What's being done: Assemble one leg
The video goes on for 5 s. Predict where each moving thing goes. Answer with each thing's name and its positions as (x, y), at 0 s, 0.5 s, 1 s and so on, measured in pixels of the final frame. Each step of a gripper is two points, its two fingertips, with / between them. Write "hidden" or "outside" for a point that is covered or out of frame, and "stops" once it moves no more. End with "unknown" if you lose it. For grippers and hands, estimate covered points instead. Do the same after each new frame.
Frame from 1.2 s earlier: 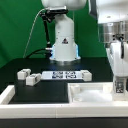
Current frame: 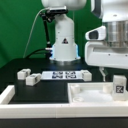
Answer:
gripper: (110, 82)/outside (108, 83)/outside (114, 84)/(125, 84) (113, 83)/(124, 84) (114, 83)/(122, 85) (117, 82)/(119, 85) (117, 81)/(120, 87) (111, 81)/(126, 87) (109, 82)/outside (107, 84)/outside (113, 84)/(125, 84)

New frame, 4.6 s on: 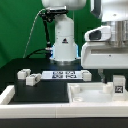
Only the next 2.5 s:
gripper: (107, 84)/outside (113, 84)/(125, 84) (112, 83)/(123, 84) (113, 82)/(120, 84) (118, 82)/(119, 85) (120, 82)/(117, 86)

